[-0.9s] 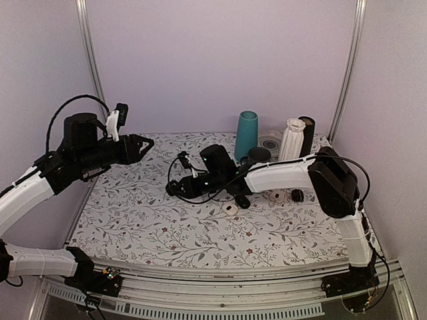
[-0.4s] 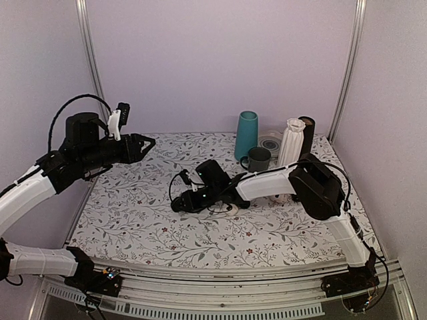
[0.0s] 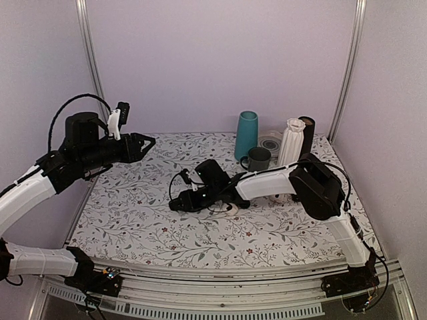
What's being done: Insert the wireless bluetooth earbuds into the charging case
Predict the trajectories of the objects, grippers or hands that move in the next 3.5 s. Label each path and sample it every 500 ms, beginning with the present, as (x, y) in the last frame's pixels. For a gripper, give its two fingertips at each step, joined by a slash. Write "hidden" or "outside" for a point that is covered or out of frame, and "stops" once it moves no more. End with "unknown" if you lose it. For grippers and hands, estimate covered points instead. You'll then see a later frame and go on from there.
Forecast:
robot's left gripper: (144, 141)/(154, 141) (142, 141)/(157, 141) (139, 144)/(159, 143) (132, 154)/(152, 153) (117, 164)/(138, 162) (102, 170)/(124, 168) (95, 176)/(118, 176) (96, 167)/(119, 168)
robot's right gripper: (175, 206)/(185, 205) (172, 189)/(189, 185) (209, 173)/(231, 167) (297, 164)/(321, 165) (331, 174)/(353, 179) (325, 167)/(348, 167) (327, 163)/(351, 165) (327, 163)/(350, 165)

